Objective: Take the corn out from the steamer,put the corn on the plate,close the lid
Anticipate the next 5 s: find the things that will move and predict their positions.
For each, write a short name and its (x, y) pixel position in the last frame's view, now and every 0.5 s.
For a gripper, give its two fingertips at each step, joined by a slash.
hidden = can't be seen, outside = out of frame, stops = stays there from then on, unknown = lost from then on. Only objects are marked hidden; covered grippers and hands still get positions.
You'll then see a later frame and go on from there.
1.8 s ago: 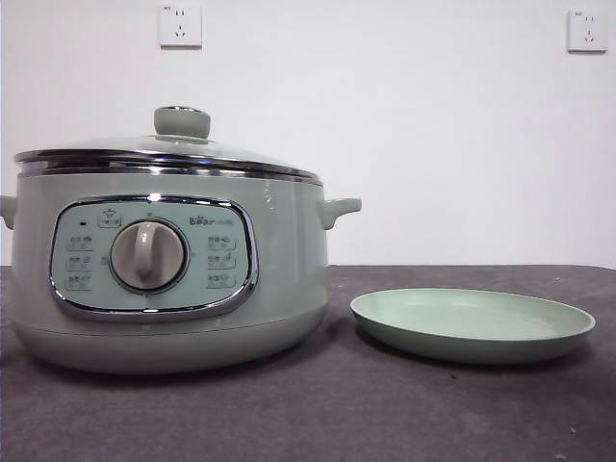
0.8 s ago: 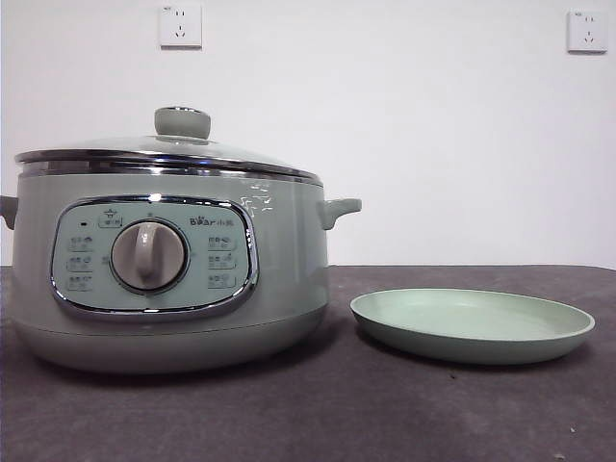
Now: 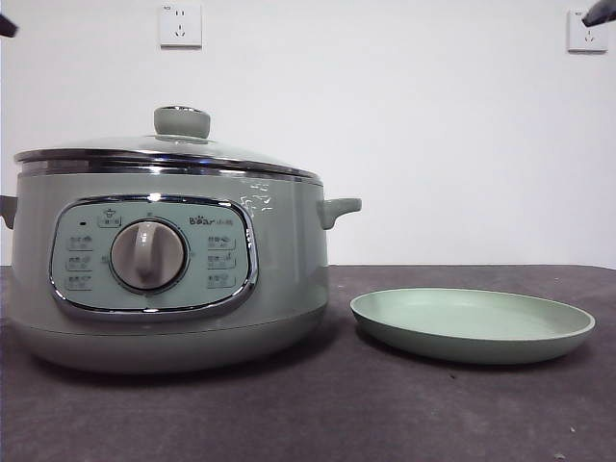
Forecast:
glass steamer lid with knob: (167, 151) (167, 151) (167, 151) (167, 151) (160, 131) (137, 71) hidden hidden hidden hidden (89, 3)
yellow corn cob: hidden hidden hidden hidden hidden hidden hidden hidden hidden (437, 44) (447, 193)
left gripper: (16, 33)/(43, 0) (106, 54)/(163, 16) (160, 132)/(218, 115) (163, 134)/(215, 125) (154, 112)/(202, 108) (121, 41)/(174, 35) outside outside outside outside outside
right gripper: (577, 0)/(583, 22) (582, 0)/(589, 30) (582, 0)/(589, 30) (584, 0)/(591, 32) (554, 0)/(569, 42) (406, 12)/(454, 79) (224, 82)/(296, 125) (165, 217)/(221, 215) (172, 242)/(198, 237) (376, 77)/(410, 60) (421, 202)/(453, 182)

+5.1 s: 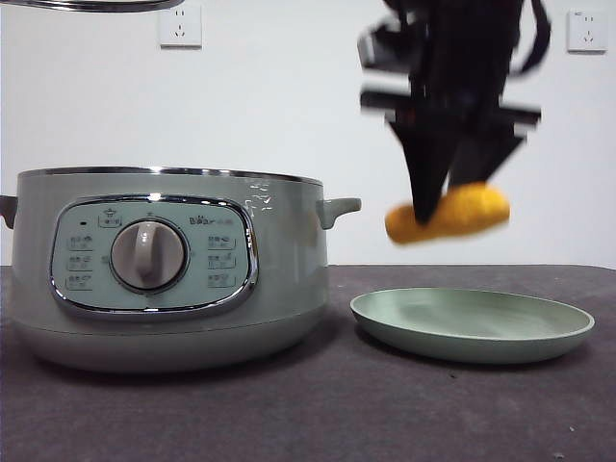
glass steamer lid with knob: (89, 3) (87, 2) (90, 5) (98, 11) (124, 58) (163, 112) (171, 130) (166, 145) (167, 150) (171, 154) (171, 154)
yellow corn cob: (449, 214) (480, 283) (487, 311) stops
left gripper: outside outside outside outside (112, 37)/(165, 35) (156, 83)/(207, 81) (169, 103)/(218, 102) (164, 128)/(214, 126) (166, 134)/(215, 132) (168, 138)/(217, 135) (162, 140)/(224, 136)
right gripper: (423, 223)/(454, 204) (458, 287)/(489, 272) (464, 313)/(502, 300) (449, 302)/(520, 299) (459, 165)/(532, 172) (482, 73)/(556, 89) (493, 50)/(567, 68) (495, 49)/(569, 67) (496, 49)/(571, 67) (499, 53)/(574, 71) (500, 54)/(575, 73)

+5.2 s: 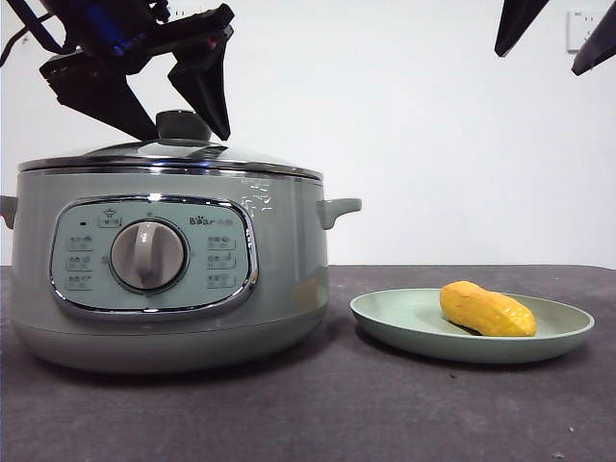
left gripper: (160, 141)/(227, 137) (131, 68)/(198, 51) (92, 11)/(106, 4) (74, 91)/(67, 0) (67, 95)/(55, 0) outside outside outside outside outside outside
right gripper: (500, 55)/(576, 73) (513, 65)/(586, 83) (560, 45)/(614, 74) (614, 14)/(594, 121) (614, 14)/(594, 121) (614, 16)/(595, 123) (614, 18)/(595, 124) (614, 18)/(596, 125) (614, 18)/(596, 125) (614, 18)/(596, 125) outside

